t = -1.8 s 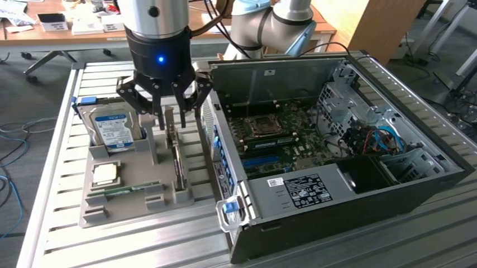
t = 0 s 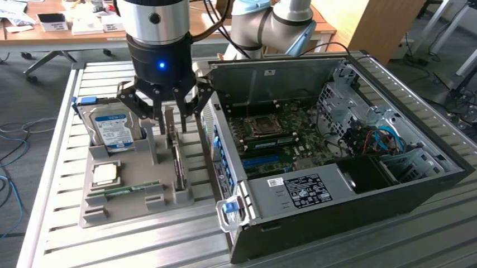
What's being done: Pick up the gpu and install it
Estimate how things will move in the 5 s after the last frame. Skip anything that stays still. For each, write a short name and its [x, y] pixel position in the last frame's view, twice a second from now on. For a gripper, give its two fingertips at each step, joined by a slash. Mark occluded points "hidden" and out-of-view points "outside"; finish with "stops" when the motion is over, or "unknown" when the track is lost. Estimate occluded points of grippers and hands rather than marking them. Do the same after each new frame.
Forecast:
gripper: [183, 129]/[164, 131] [183, 130]/[164, 132] [183, 130]/[164, 132] [183, 130]/[164, 132] [183, 132]/[164, 134] [183, 133]/[164, 135] [183, 134]/[164, 136] [183, 134]/[165, 136] [184, 134]/[165, 136] [184, 136]/[166, 138] [184, 139]/[166, 141]

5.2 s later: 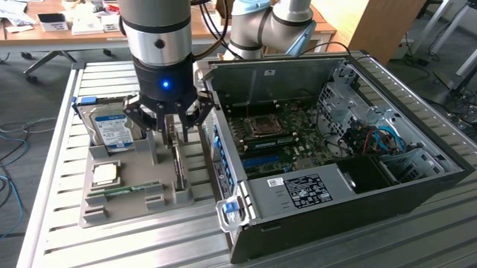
gripper: [184, 139]/[166, 141] [184, 141]/[166, 143] [184, 143]/[167, 145] [185, 144]/[167, 146] [185, 144]/[167, 146] [185, 144]/[167, 146] [185, 146]/[167, 148] [185, 148]/[167, 150] [185, 150]/[168, 152] stops

